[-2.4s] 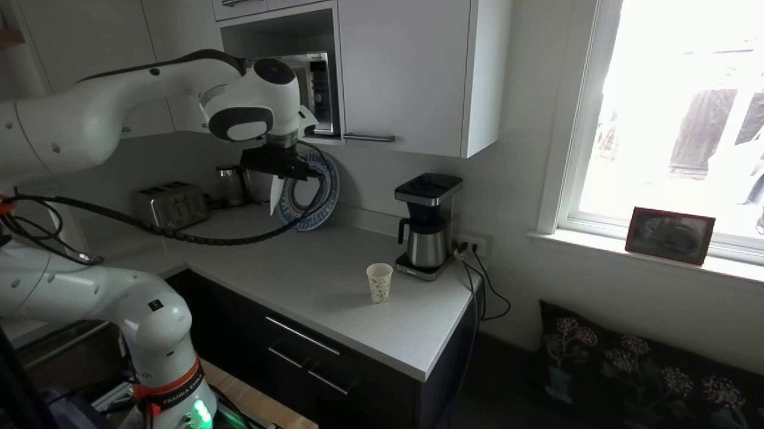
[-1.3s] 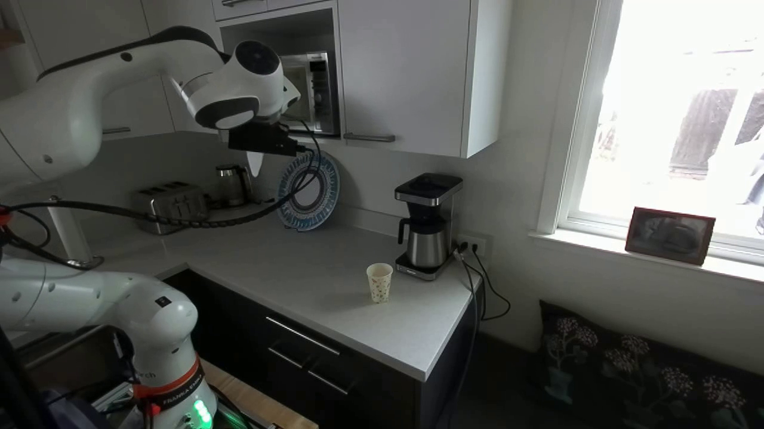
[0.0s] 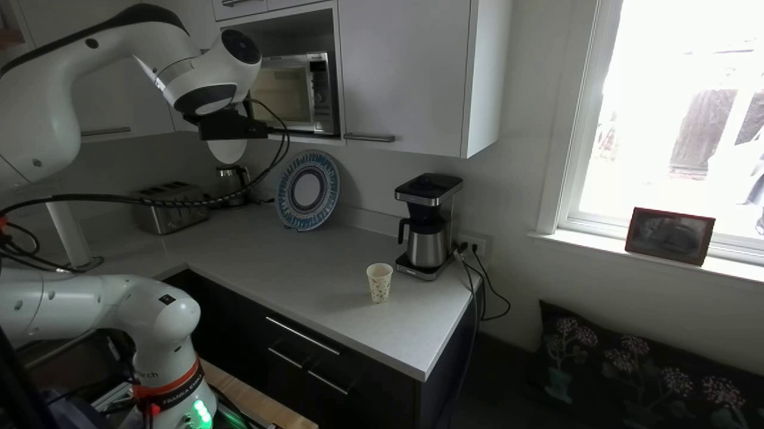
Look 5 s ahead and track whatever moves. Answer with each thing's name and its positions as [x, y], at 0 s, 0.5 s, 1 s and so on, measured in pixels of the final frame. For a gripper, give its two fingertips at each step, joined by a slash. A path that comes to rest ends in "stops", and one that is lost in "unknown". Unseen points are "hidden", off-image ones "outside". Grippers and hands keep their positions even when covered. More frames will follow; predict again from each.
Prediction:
small white plate: [227, 142] [264, 121] [282, 111] hidden hidden hidden hidden hidden hidden hidden hidden
gripper: [207, 132]/[206, 132] [245, 107]/[245, 107] [262, 101]/[262, 101] [268, 98]/[267, 98] [282, 102]/[281, 102] [288, 108]/[288, 108] [270, 107]/[270, 107] [264, 101]/[264, 101] [277, 107]/[277, 107] stops

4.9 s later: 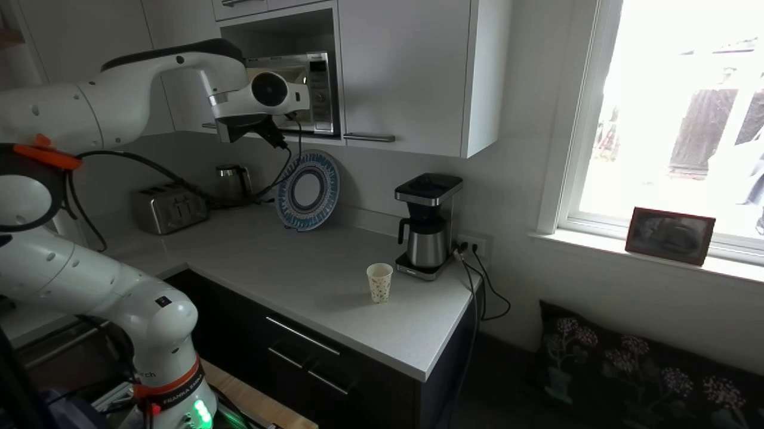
gripper: [279, 107]/[279, 107] [288, 102]/[288, 101] [290, 100]/[290, 100] [287, 98]/[287, 98] [284, 98]/[284, 98] [280, 105]/[280, 105] [280, 105]/[280, 105] [282, 102]/[282, 102] [291, 101]/[291, 101] [294, 102]/[294, 99] [295, 104]/[294, 87]

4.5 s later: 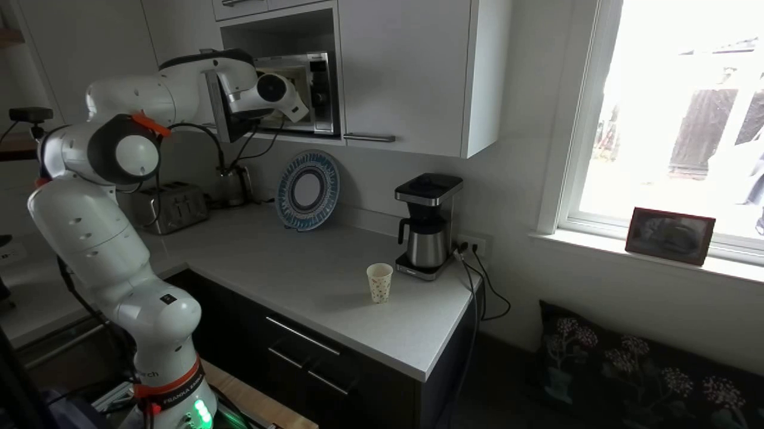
gripper: [293, 101]/[293, 99] [295, 104]/[294, 87] [294, 101]/[288, 76] [297, 91]/[281, 69] [299, 84]/[276, 67] [295, 80]/[271, 64] [296, 66]/[269, 58] [279, 64]/[249, 61] [233, 72]/[197, 67] [218, 68]/[181, 63] [216, 66]/[181, 64]

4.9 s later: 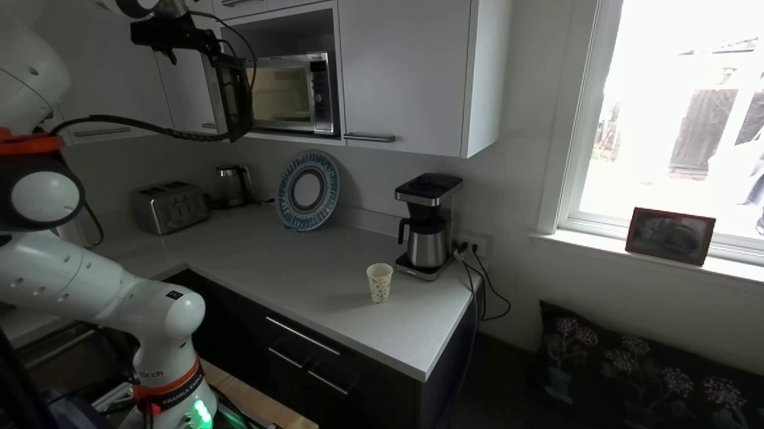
silver microwave door: [233, 97] [233, 97] [233, 97] [233, 97] [235, 97] [245, 96] [256, 95] [262, 94] [266, 94] [273, 93] [275, 93]
gripper: [216, 66]/[181, 64] [216, 64]/[181, 63] [200, 57]/[175, 62] [201, 62]/[194, 63] [208, 65]/[208, 65] [234, 59]/[234, 59] [265, 68]/[265, 68] [265, 67]/[265, 67] [282, 69]/[282, 69] [296, 72]/[296, 72] [300, 70]/[300, 70]

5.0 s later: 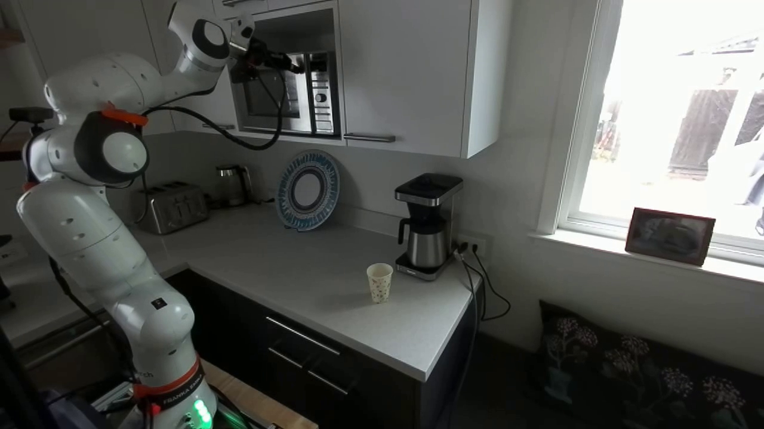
gripper: [300, 70]/[300, 70] [303, 70]/[302, 70] [303, 69]/[303, 69] [304, 66]/[297, 68] [301, 64]/[285, 68] [308, 81]/[288, 84] [311, 100]/[290, 103] [312, 117]/[303, 118] [311, 114]/[310, 114] [312, 114]/[312, 114] [320, 121]/[320, 121]

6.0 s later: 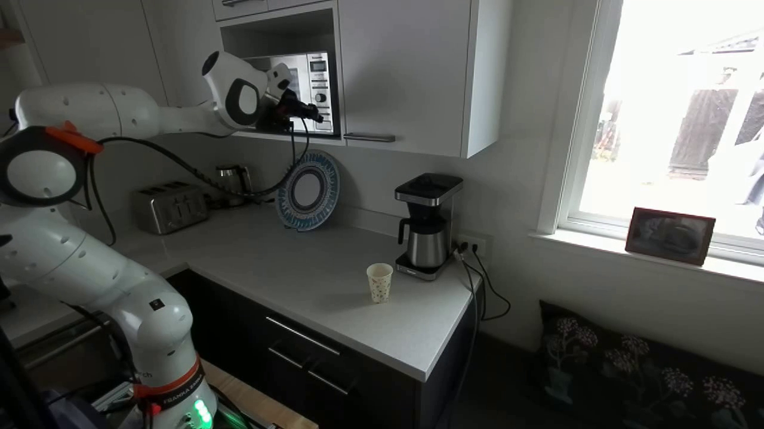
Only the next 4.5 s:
gripper: [322, 120]/[322, 120] [324, 119]/[323, 119] [324, 118]/[324, 118] [326, 118]/[326, 118] [327, 119]/[327, 119] [327, 118]/[327, 118] [327, 118]/[327, 118] [324, 117]/[323, 117] [321, 118]/[312, 121] [311, 112]/[296, 118]

